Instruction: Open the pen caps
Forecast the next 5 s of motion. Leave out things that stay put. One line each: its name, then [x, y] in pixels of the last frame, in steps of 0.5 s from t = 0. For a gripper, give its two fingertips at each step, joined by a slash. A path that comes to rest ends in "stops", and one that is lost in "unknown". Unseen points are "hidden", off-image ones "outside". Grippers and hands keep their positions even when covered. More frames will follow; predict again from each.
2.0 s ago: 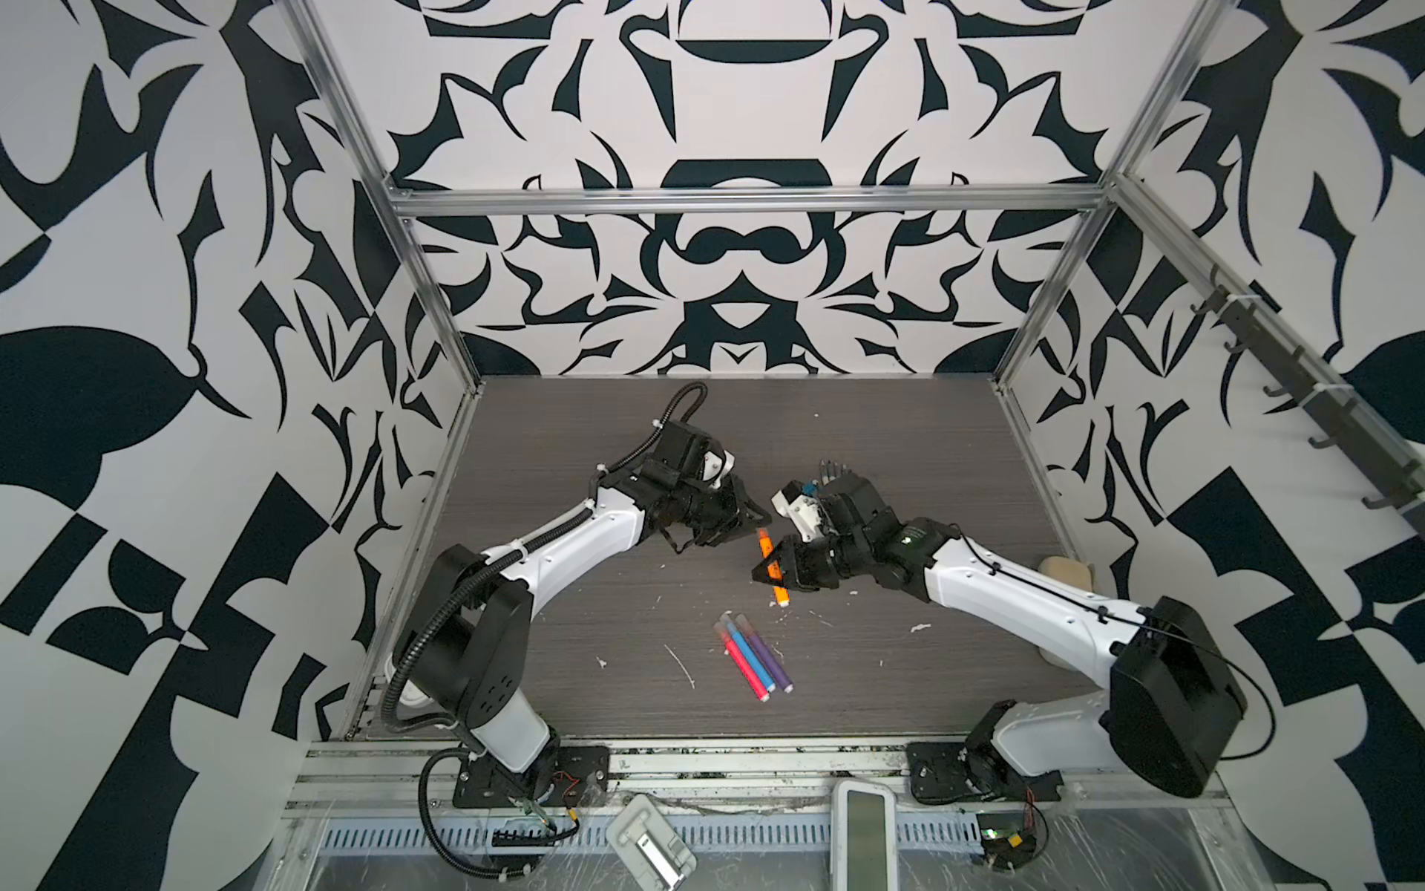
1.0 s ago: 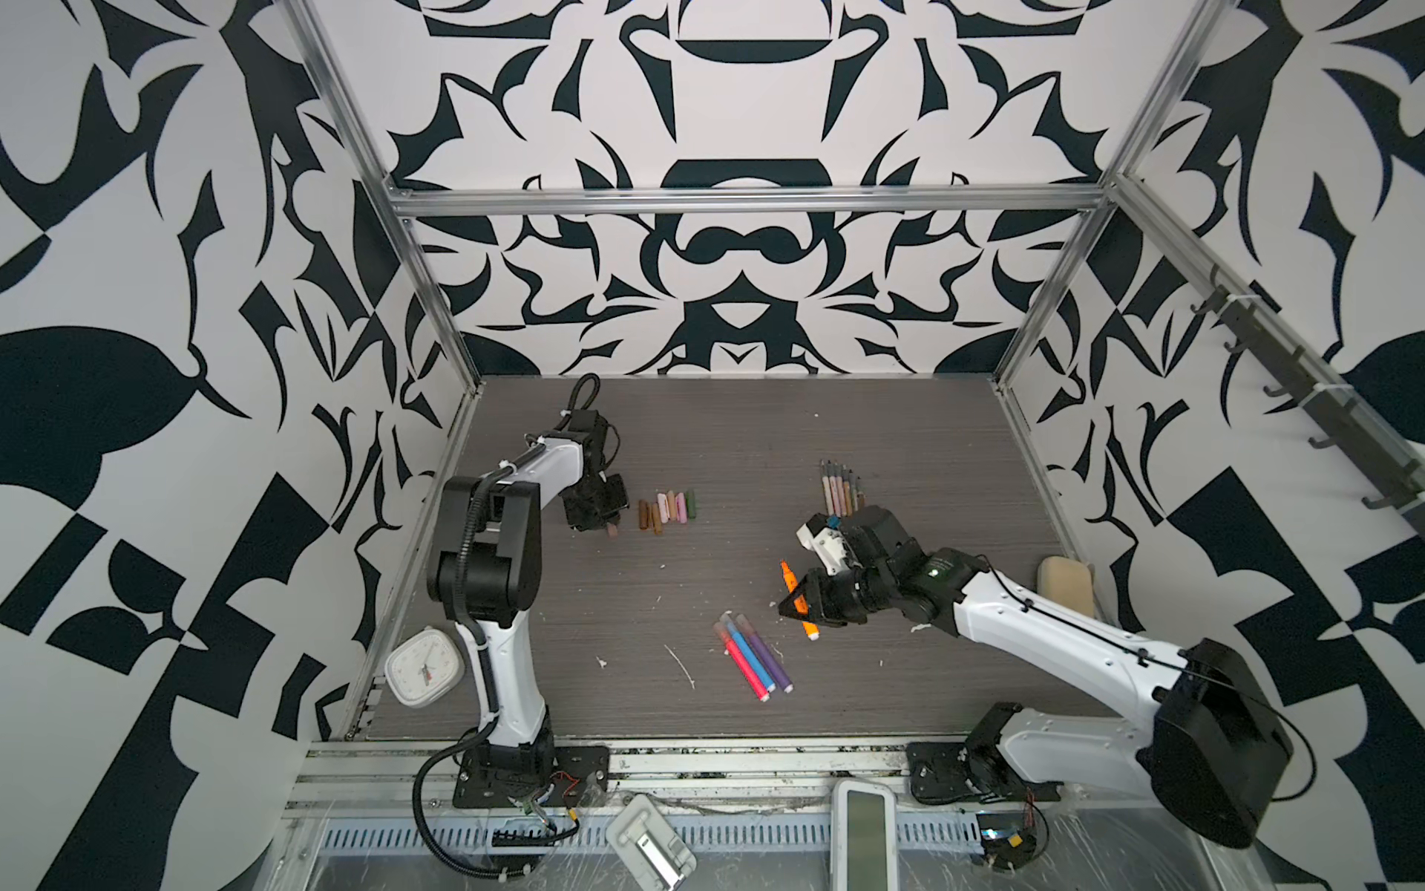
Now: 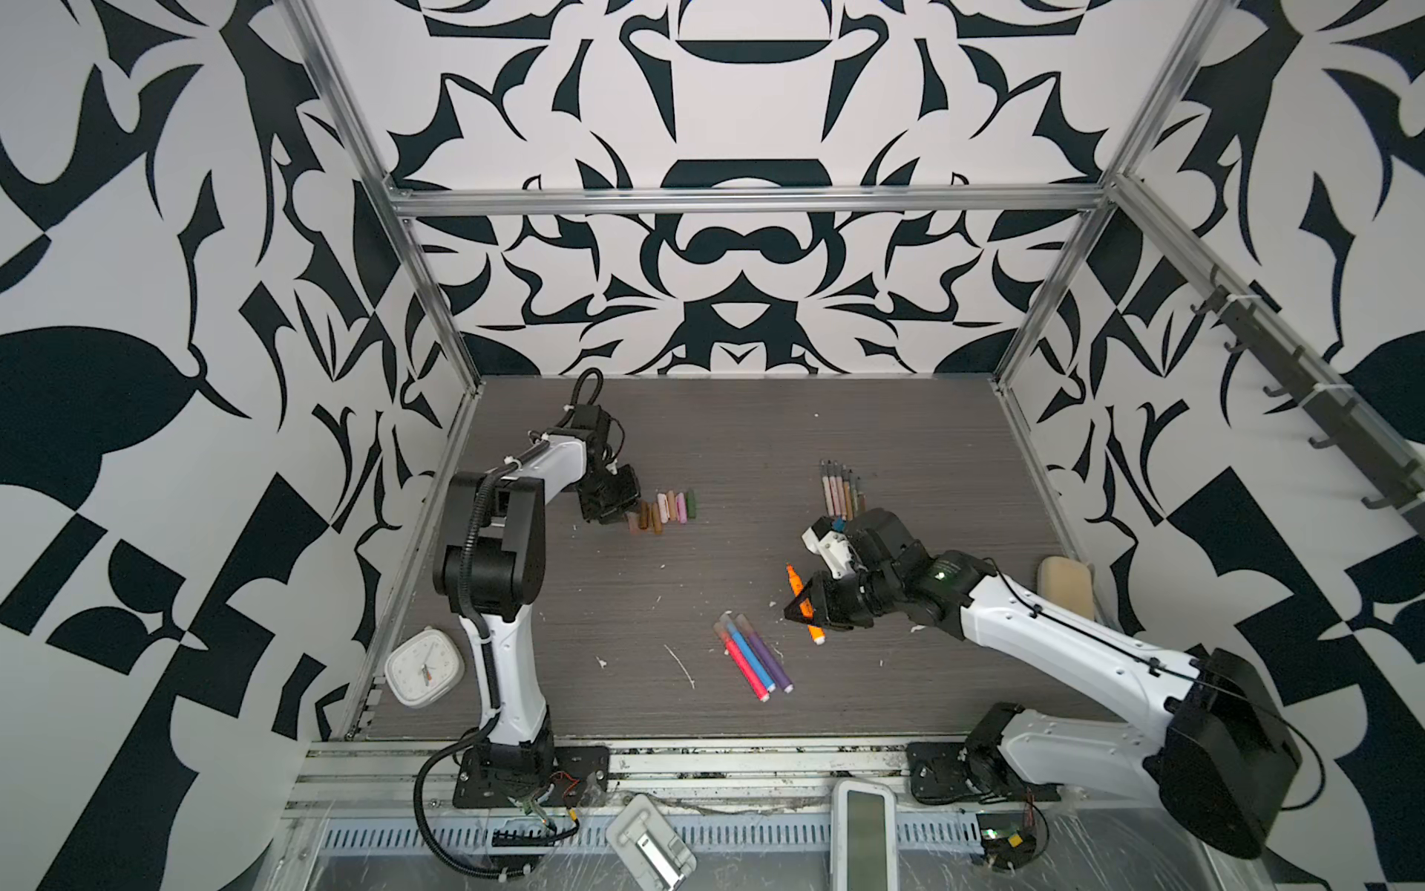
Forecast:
orange marker: [806, 604] [817, 585] [866, 510] [890, 508] [888, 512] [874, 517] stops
robot's left gripper: [627, 517]/[641, 510] [630, 516]/[644, 508] [628, 510]/[642, 502] [627, 497]/[642, 487] [627, 501]/[642, 490] [629, 502]/[644, 492] [639, 478]/[653, 468] [641, 522]/[654, 510] [644, 533]/[657, 521] stops
robot's right gripper: [786, 615]/[791, 616] [787, 613]/[792, 614] [866, 502]/[871, 505] [886, 518]/[891, 521] [878, 517]/[882, 520] [872, 510]/[883, 518] [875, 497]/[885, 505] [787, 568]/[799, 568] [770, 669]/[785, 661] [785, 679]/[800, 672] [779, 677]/[792, 670]

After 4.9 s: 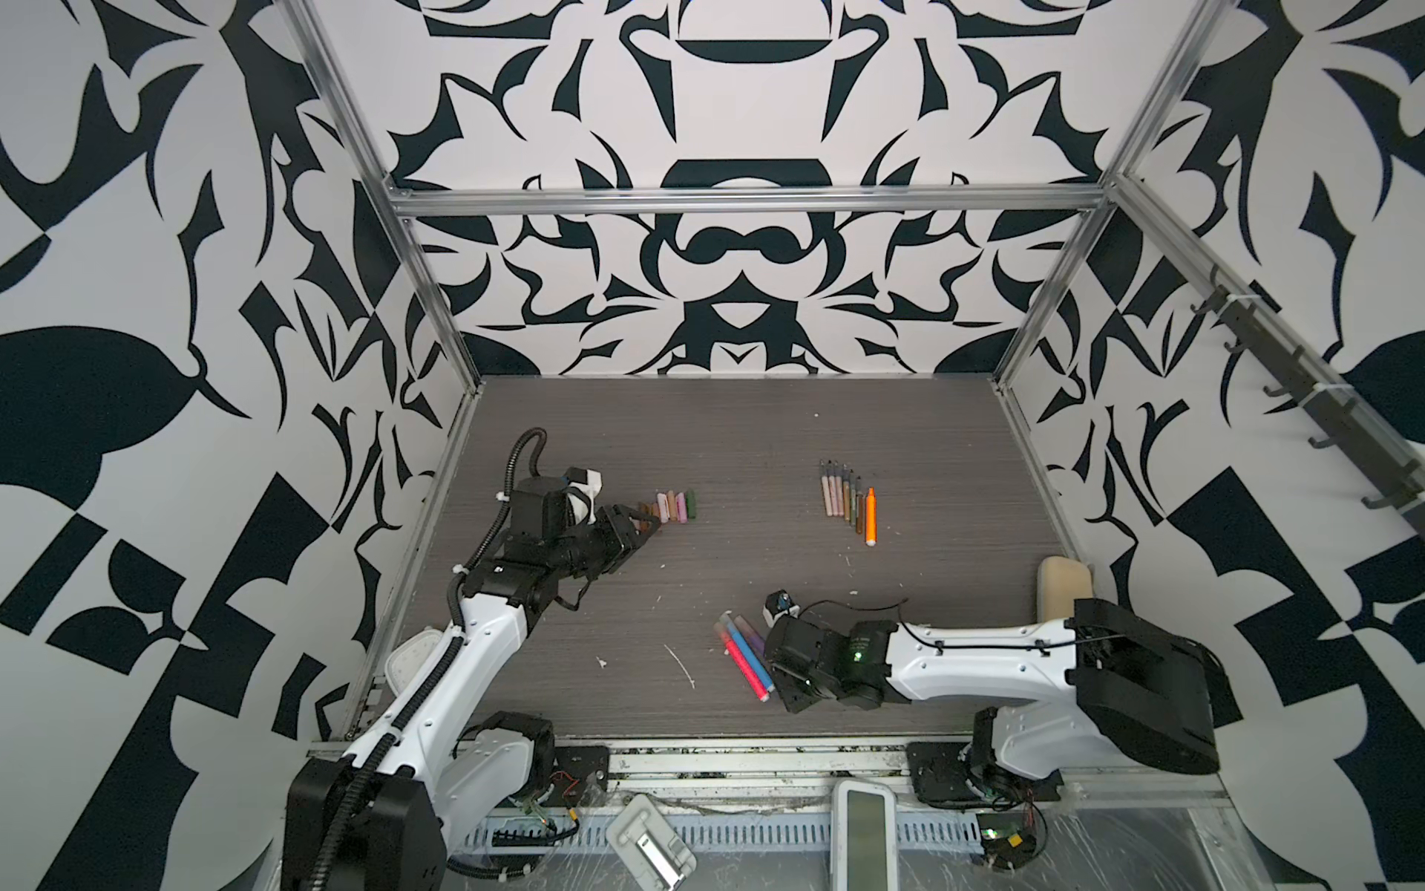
purple marker: [764, 653] [781, 627] [786, 613] [788, 611] [790, 610] [788, 606] [786, 604] [788, 605] [795, 635] [819, 640] [826, 632]
purple marker's translucent cap: [741, 624] [764, 593] [771, 579] [774, 576] [777, 572] [777, 570] [777, 566] [774, 564] [713, 514] [644, 507] [627, 523]
robot's left gripper: [647, 535]/[660, 523] [685, 556]/[703, 542] [753, 562]/[774, 550] [767, 561]/[784, 550] [783, 562]/[789, 559] [784, 564]/[790, 560] [785, 562]/[792, 558] [792, 567]/[798, 564] [716, 490]/[722, 486] [618, 508]/[625, 505] [616, 530]/[622, 527]
robot's right gripper: [780, 679]/[794, 672] [796, 653]/[802, 651] [792, 640]/[798, 638] [793, 633]/[799, 631] [792, 633]/[802, 630] [787, 625]/[791, 624] [782, 619]/[787, 618] [774, 612]/[785, 609] [757, 642]/[763, 640] [805, 625]/[812, 624] [812, 631]/[818, 630]

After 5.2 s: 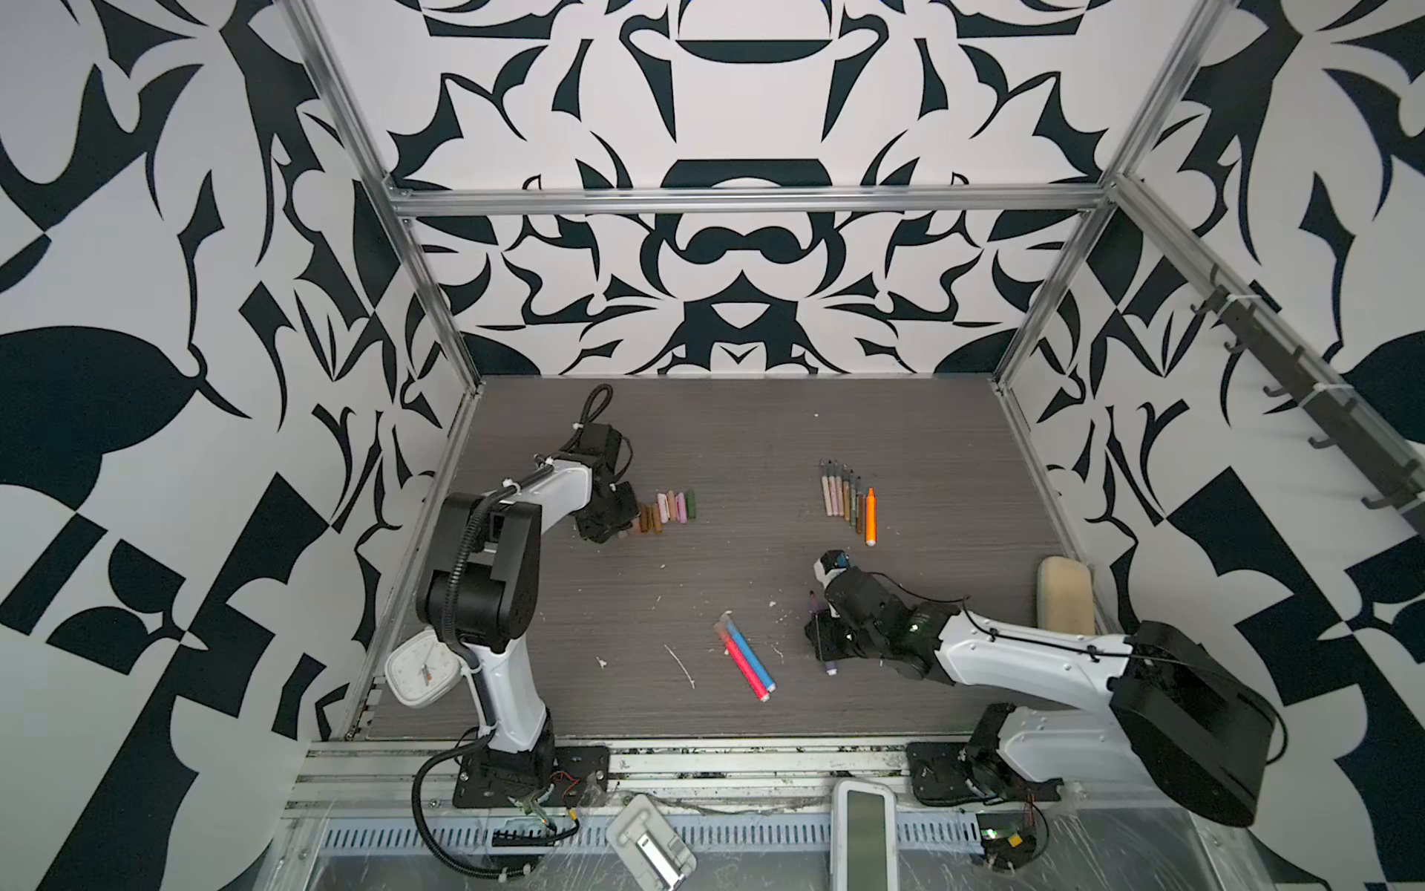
purple marker: [822, 633] [829, 628] [846, 621] [883, 556] [902, 524] [889, 526] stops
robot's left gripper: [619, 528]/[626, 525] [616, 520]/[629, 514] [617, 518]/[634, 510] [585, 546]/[606, 535] stops
robot's right gripper: [808, 631]/[814, 630] [806, 627]/[812, 626] [831, 615]/[837, 615] [891, 529]/[896, 531] [888, 523]/[893, 525] [880, 514]/[890, 521] [884, 506]/[893, 512] [786, 639]/[799, 634] [766, 655]/[780, 648] stops

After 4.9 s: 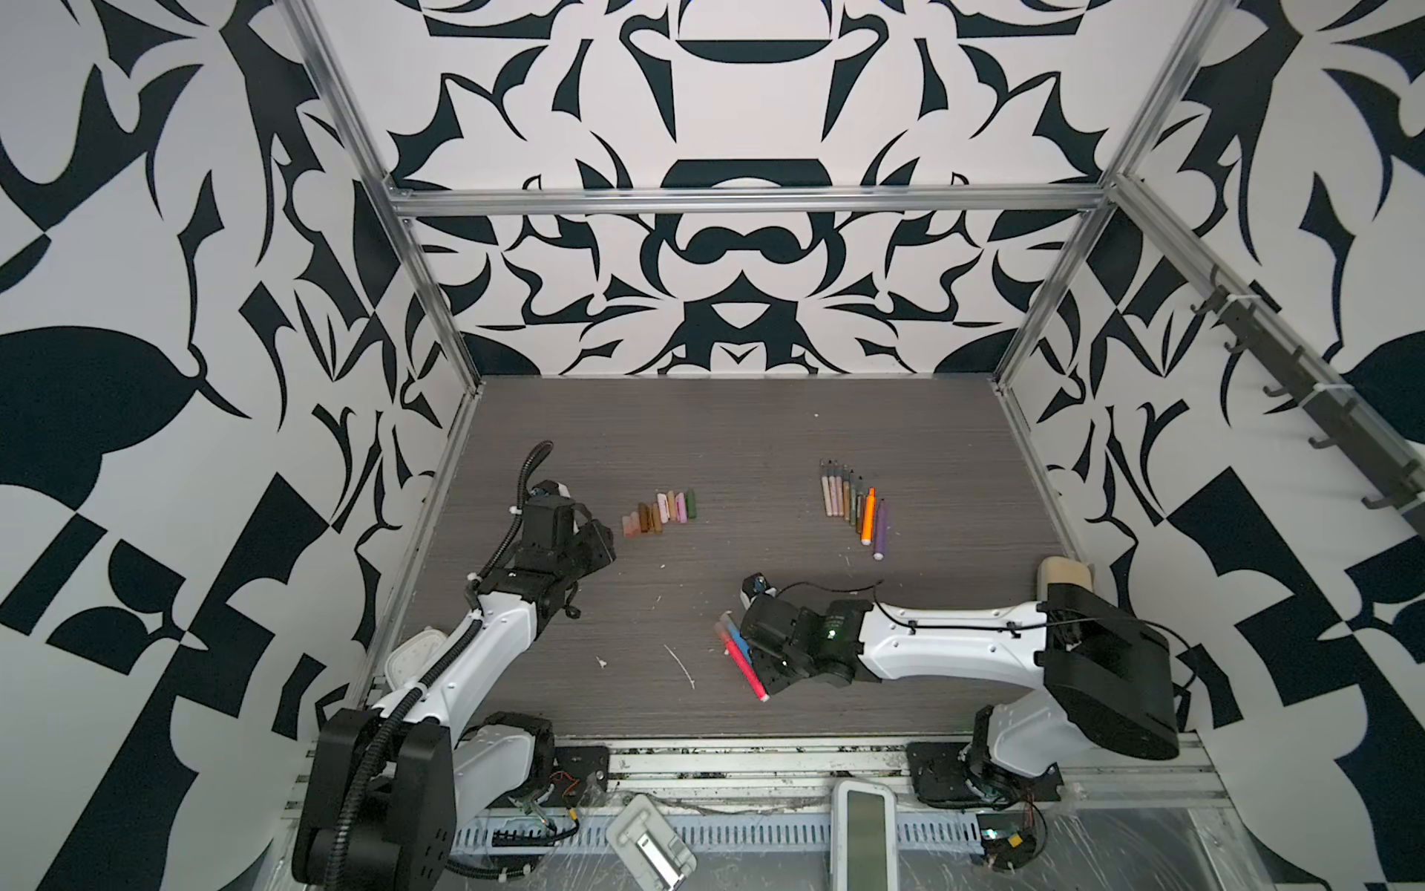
blue marker: [750, 653] [750, 653] hidden [779, 635] [770, 624] [773, 613] [773, 613] [775, 613] [779, 607] [779, 615] [783, 639]
blue marker's translucent cap: [728, 621] [730, 621] [748, 614] [760, 604] [751, 589] [757, 579] [757, 577] [762, 577] [767, 571] [728, 551] [643, 515]
robot's left gripper: [588, 543]/[610, 533] [588, 543]/[610, 533] [591, 547]/[615, 535] [600, 553]/[625, 541] [704, 579]/[724, 562] [743, 585]/[758, 569] [759, 581]/[769, 569] [764, 580]/[769, 575] [772, 579]/[776, 574] [738, 541]/[743, 537] [632, 490]/[639, 486]
robot's right gripper: [759, 663]/[773, 655] [759, 669]/[772, 661] [786, 662]/[799, 656] [782, 658]/[789, 655] [772, 643]/[778, 641] [773, 632]/[778, 630] [772, 633]/[778, 631] [770, 631]/[783, 628] [774, 617]/[784, 615] [751, 608]/[757, 606] [778, 656]/[784, 653]

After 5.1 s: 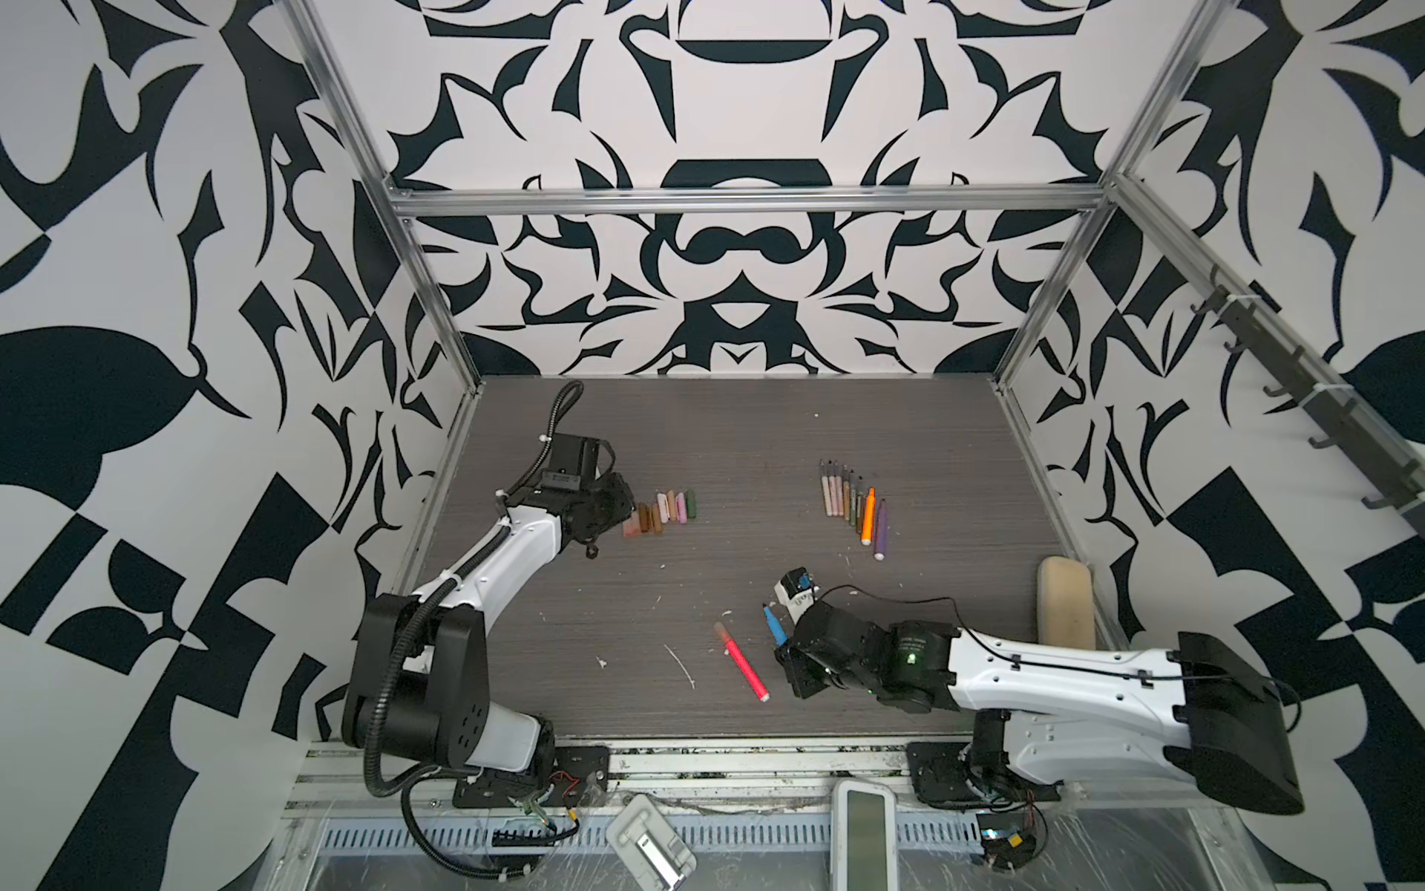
blue marker: [784, 644] [790, 642] [790, 639] [793, 637] [828, 613] [928, 560] [930, 551] [916, 545] [901, 544] [891, 544] [890, 542]
robot's left gripper: [622, 506]/[629, 502] [600, 529]/[608, 525] [614, 530]/[620, 526] [612, 533]/[628, 522] [612, 527]/[628, 515] [613, 532]/[628, 520] [613, 527]/[629, 515] [603, 556]/[618, 542] stops
robot's right gripper: [778, 655]/[784, 652] [785, 654]/[792, 652] [788, 656]/[794, 653] [788, 658]/[794, 655] [821, 612]/[828, 611] [921, 567]/[928, 570] [918, 557]/[924, 560] [906, 552]/[912, 555] [893, 546]/[899, 548] stops

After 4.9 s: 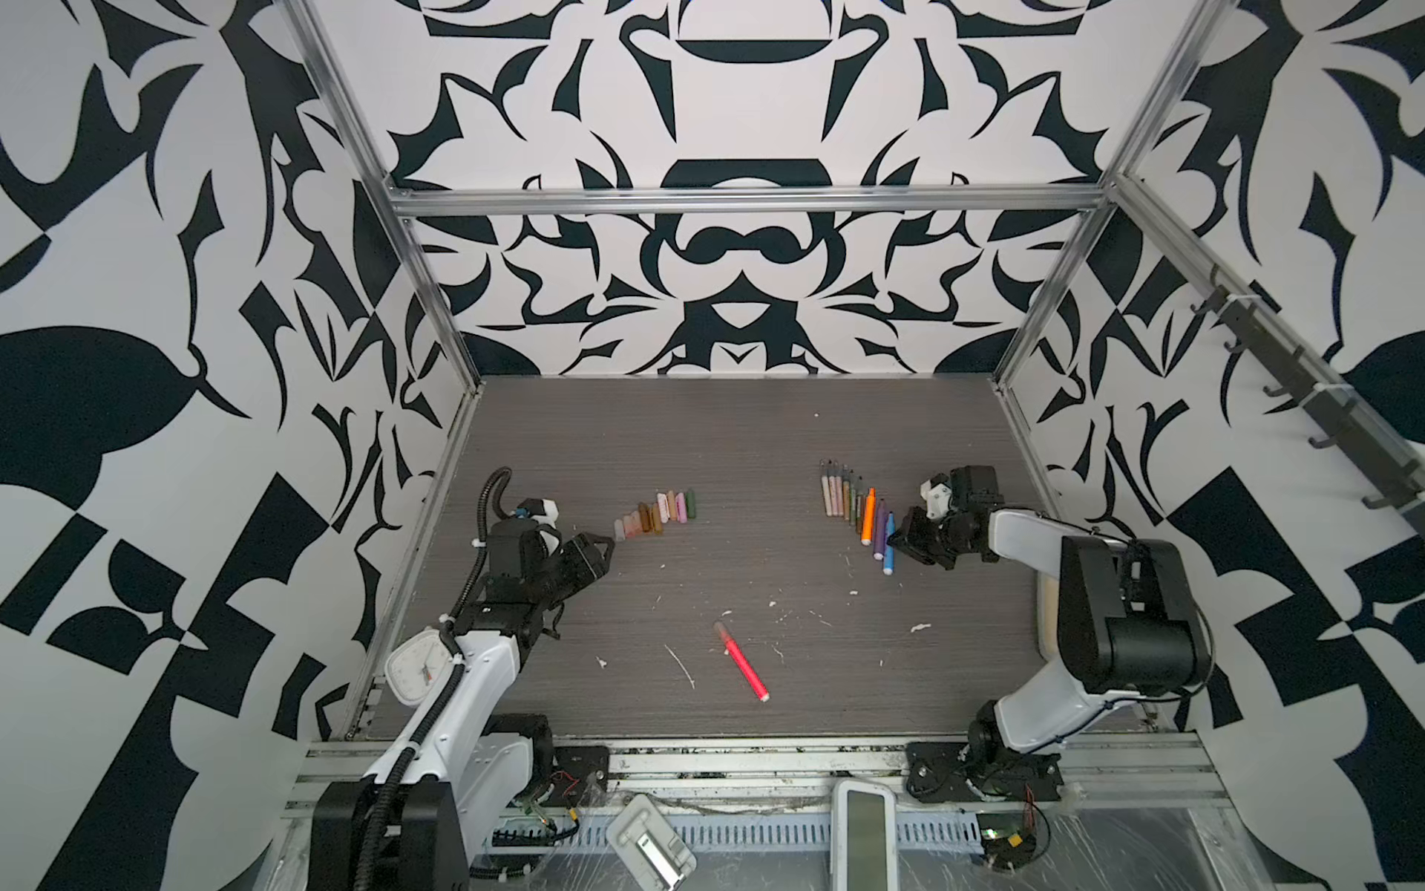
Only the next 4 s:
pink-red marker: [741, 662] [741, 662] [741, 662] [741, 662] [741, 662] [741, 659] [746, 653] [764, 573] [765, 550]
robot's left gripper: [591, 555]/[612, 542] [591, 555]/[612, 542] [592, 557]/[612, 543] [595, 559]/[615, 546] [597, 560]/[618, 546] [598, 561]/[619, 548] [602, 558]/[624, 545] [703, 539]/[727, 534] [741, 540]/[760, 526]
robot's right gripper: [888, 541]/[893, 544] [883, 533]/[890, 537] [886, 521]/[896, 525] [792, 634]/[802, 631] [754, 664]/[765, 659] [743, 679]/[754, 673] [749, 668]/[757, 664] [762, 587]/[771, 584] [762, 567]/[771, 564]

